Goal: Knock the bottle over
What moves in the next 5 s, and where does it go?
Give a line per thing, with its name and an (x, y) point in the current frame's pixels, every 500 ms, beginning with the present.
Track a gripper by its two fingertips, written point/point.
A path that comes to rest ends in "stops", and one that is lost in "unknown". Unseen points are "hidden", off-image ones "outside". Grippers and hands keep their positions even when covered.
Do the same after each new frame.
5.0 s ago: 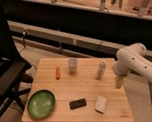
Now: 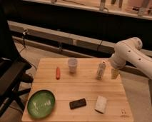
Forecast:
robot's right gripper: (113, 78)/(109, 63) (112, 77)/(109, 62) (111, 76)/(108, 61) (111, 76)/(107, 60) (110, 75)/(106, 60) (109, 74)/(106, 59) (109, 74)/(105, 59) (108, 71)/(106, 60) (114, 65)/(114, 63) (114, 66)/(114, 65) (111, 66)/(111, 65)

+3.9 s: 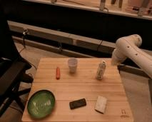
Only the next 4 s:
small clear plastic bottle: (101, 70) (101, 70) (101, 70) (101, 70) (99, 71) (98, 71) (97, 71) (95, 71) (94, 71)
robot's right gripper: (113, 66)/(113, 63) (115, 66)/(114, 65) (111, 66)/(111, 65) (108, 65)/(108, 64) (106, 65)/(106, 64) (104, 65)/(103, 64) (101, 64)/(100, 63) (100, 64)/(99, 63) (98, 64)/(98, 63)

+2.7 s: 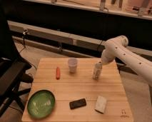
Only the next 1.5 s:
small clear plastic bottle: (97, 71) (96, 71) (94, 71) (93, 70)
robot's right gripper: (103, 64)/(103, 64) (101, 64)/(100, 63) (98, 64)/(98, 63) (96, 64)/(96, 63)

